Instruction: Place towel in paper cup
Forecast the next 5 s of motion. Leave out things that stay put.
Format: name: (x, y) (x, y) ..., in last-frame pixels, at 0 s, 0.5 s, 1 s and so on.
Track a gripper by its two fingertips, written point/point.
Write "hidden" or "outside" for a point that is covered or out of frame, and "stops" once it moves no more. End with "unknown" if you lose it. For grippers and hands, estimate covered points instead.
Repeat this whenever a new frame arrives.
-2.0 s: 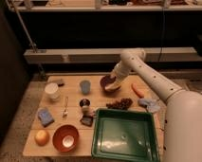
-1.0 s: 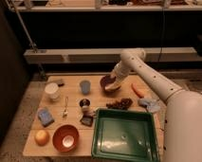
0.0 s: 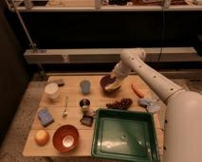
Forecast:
robot's right gripper: (115, 85)/(110, 77) (117, 83)/(112, 74) (128, 73)/(122, 64) (144, 74)/(136, 65) (144, 76)/(137, 67) (145, 81)/(137, 72) (155, 91)/(147, 82) (162, 103)/(157, 95) (164, 106)/(152, 89) (161, 110)/(149, 92) (158, 113)/(146, 96)

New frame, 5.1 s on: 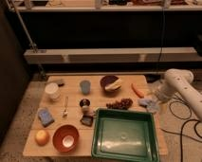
light blue towel: (149, 105) (149, 105) (149, 106) (147, 101) (143, 87) (134, 76) (126, 72) (124, 72) (115, 73) (95, 77) (75, 83)
robot's right gripper: (158, 113)/(146, 97) (157, 114)/(145, 98) (152, 112)/(145, 102) (149, 106)/(148, 105) (149, 92)/(148, 91) (132, 76)/(132, 75) (127, 75)/(127, 74) (127, 75)/(127, 74) (118, 74)/(117, 74) (98, 78)/(97, 77) (76, 85)/(75, 84)

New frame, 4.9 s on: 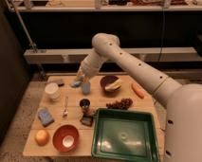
light blue towel: (77, 83) (64, 86) (50, 89) (49, 89) (55, 86) (56, 86) (57, 90) (57, 90) (56, 89) (55, 89) (55, 89)
robot's right gripper: (80, 84)/(79, 83) (56, 89)/(55, 88) (48, 89)/(47, 89) (57, 89)/(55, 88) (63, 85)/(62, 84) (60, 87)/(59, 86) (63, 94)/(54, 87) (65, 94)/(53, 84) (55, 82)/(52, 80) (54, 82)/(50, 78) (58, 86)/(46, 74)

